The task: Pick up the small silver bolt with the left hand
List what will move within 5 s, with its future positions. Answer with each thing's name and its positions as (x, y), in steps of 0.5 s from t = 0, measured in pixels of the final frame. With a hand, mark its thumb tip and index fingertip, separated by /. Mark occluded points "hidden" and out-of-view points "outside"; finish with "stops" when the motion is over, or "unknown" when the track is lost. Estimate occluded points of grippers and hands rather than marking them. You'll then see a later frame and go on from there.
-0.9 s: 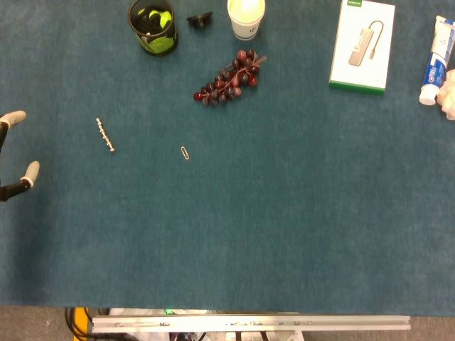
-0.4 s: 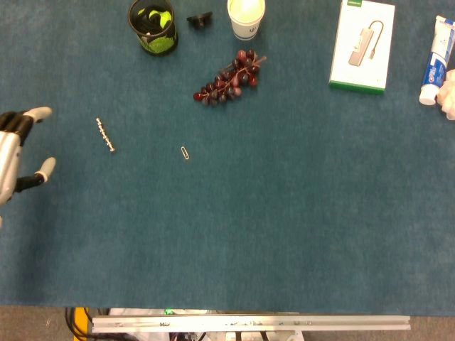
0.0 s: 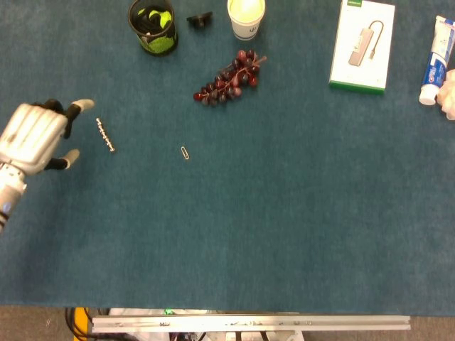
small silver beaded bolt: (105, 135) (105, 135) (105, 135) (105, 137) (103, 141) (100, 145) stops
left robot hand: (77, 151)/(92, 104) (81, 135)/(96, 113) (87, 131)/(100, 117) (89, 135)/(101, 121) (85, 144)/(97, 130) (78, 156)/(88, 138) (84, 156)/(89, 138) (92, 153)/(92, 141) (90, 152)/(91, 141) stops

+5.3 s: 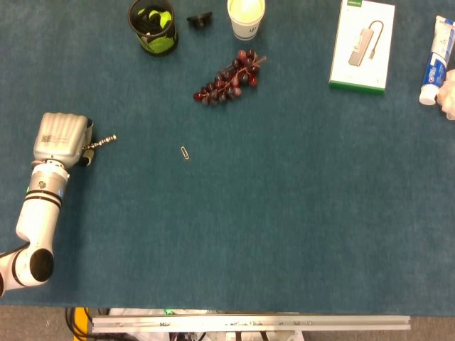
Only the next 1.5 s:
small silver beaded bolt: (99, 143) (98, 141) (111, 143) (152, 153)
left robot hand: (90, 149)/(89, 143) (89, 148)/(88, 141) (101, 149)/(100, 143) (141, 159)/(141, 153)

